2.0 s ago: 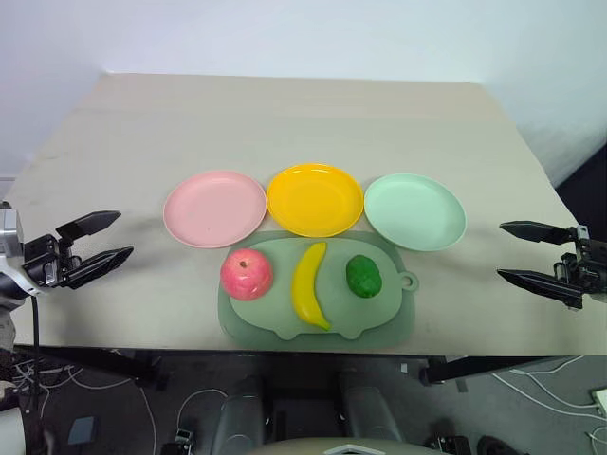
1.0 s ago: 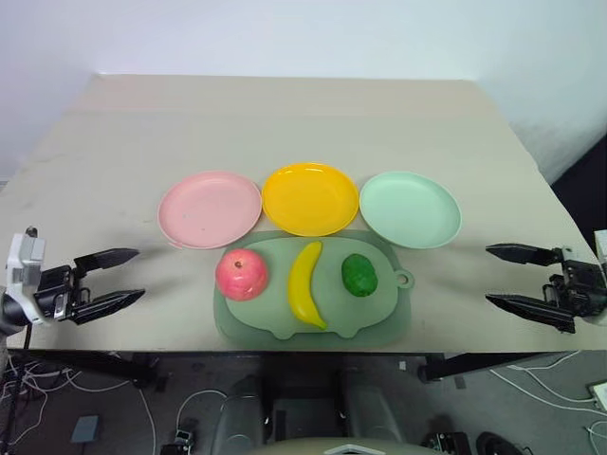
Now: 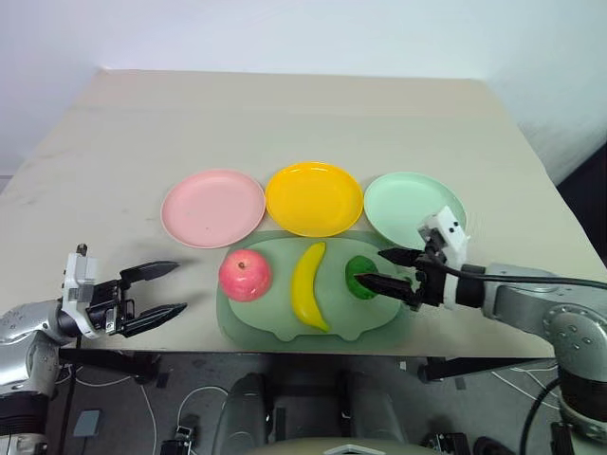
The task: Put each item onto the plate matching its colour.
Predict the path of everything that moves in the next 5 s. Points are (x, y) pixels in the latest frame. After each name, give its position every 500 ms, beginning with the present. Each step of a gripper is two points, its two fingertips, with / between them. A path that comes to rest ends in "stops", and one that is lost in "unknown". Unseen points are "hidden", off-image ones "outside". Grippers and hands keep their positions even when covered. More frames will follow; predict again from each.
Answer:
green lime: (360, 276) (360, 276) (362, 275) (391, 233) (424, 199) (418, 195) (399, 195) stops
yellow banana: (303, 286) (303, 286) (303, 286) (300, 286) (300, 286) (300, 286) (300, 286) (300, 286) (300, 282) (306, 273) (319, 269)
left gripper: (180, 264)/(188, 304) (193, 265)/(201, 305) (197, 272)/(207, 313) (186, 257)/(196, 296) (171, 233)/(182, 271) (169, 208)/(177, 245) (179, 203)/(186, 240) (185, 213)/(193, 249) (184, 217)/(193, 253) (185, 217)/(193, 252) (186, 212)/(195, 248)
right gripper: (377, 253)/(354, 276) (370, 263)/(341, 284) (369, 261)/(340, 280) (398, 219)/(369, 236) (426, 187)/(400, 203) (419, 174)/(395, 198) (403, 168)/(372, 189) (316, 251)/(289, 274) (309, 257)/(282, 277) (315, 263)/(295, 283) (329, 263)/(311, 284)

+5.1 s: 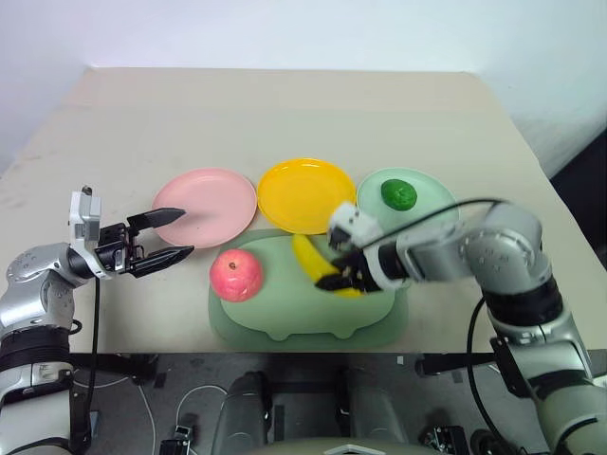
yellow banana: (322, 268) (315, 206) (305, 202) stops
pinkish-red apple: (238, 275) (238, 275) (238, 275) (238, 275) (238, 275) (238, 275) (239, 277) (236, 270) (213, 222) (202, 205) (199, 209)
left gripper: (186, 210)/(195, 247) (188, 212)/(196, 248) (189, 212)/(197, 247) (192, 213)/(202, 249) (208, 227)/(211, 271) (234, 247)/(233, 292) (247, 248)/(248, 290) (243, 241)/(244, 280) (212, 195)/(225, 227) (197, 180)/(217, 205) (192, 175)/(212, 202)
right gripper: (332, 263)/(315, 284) (326, 198)/(302, 213) (319, 185)/(291, 197) (396, 167)/(377, 191) (443, 244)/(450, 287) (438, 245)/(444, 289) (432, 248)/(437, 291) (432, 246)/(435, 289) (430, 246)/(435, 287) (428, 244)/(433, 285) (426, 243)/(430, 284)

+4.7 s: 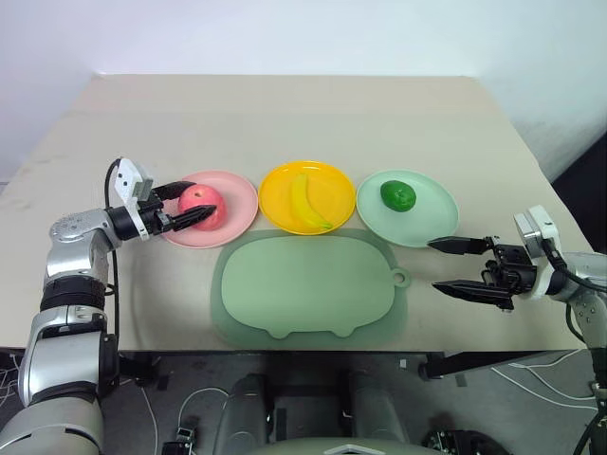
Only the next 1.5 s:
pinkish-red apple: (202, 208) (196, 210) (191, 213) (189, 214)
left gripper: (197, 183)/(217, 207) (189, 170)/(209, 199) (181, 157)/(201, 191) (171, 173)/(187, 213)

